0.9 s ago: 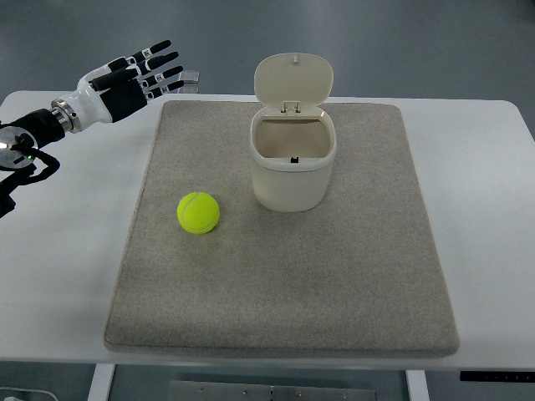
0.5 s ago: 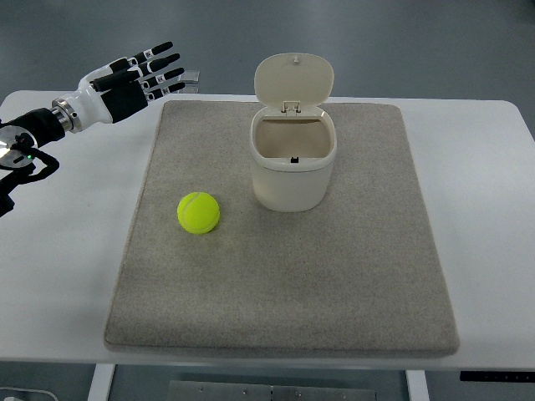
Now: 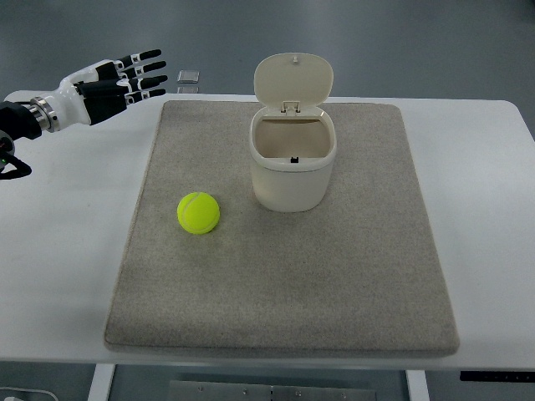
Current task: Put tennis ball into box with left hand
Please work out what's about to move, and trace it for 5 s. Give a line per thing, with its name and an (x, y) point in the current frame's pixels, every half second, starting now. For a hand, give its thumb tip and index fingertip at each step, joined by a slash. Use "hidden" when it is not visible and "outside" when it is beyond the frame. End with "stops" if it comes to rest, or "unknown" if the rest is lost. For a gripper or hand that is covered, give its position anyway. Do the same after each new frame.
yellow tennis ball: (198, 213) (198, 213) (198, 213) (198, 213) (198, 213) (198, 213) (199, 184) (231, 146) (267, 132) (287, 136) (303, 153)
black and white robot hand: (159, 81)/(160, 52) (158, 150)/(184, 95) (158, 196)/(201, 135) (163, 223)/(217, 173) (176, 232)/(225, 196) (184, 232)/(223, 204) (187, 204)/(225, 177) (218, 165)/(260, 140) (252, 148)/(297, 127) (253, 146)/(306, 119) (237, 152)/(304, 116)

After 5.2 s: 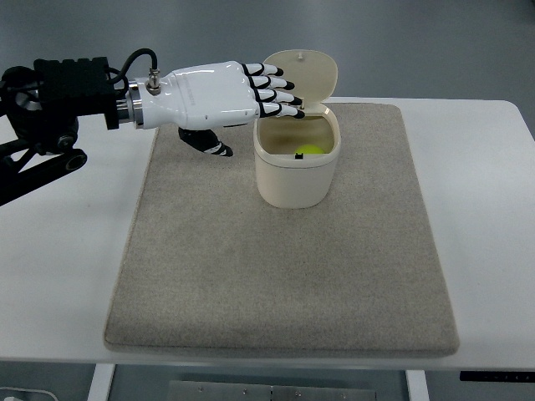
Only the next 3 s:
black and white robot hand: (232, 154)/(303, 114) (195, 168)/(239, 93) (195, 118)/(207, 55) (181, 94)/(182, 61) (173, 86)/(174, 61) (170, 84)/(172, 60) (168, 80)/(170, 57)

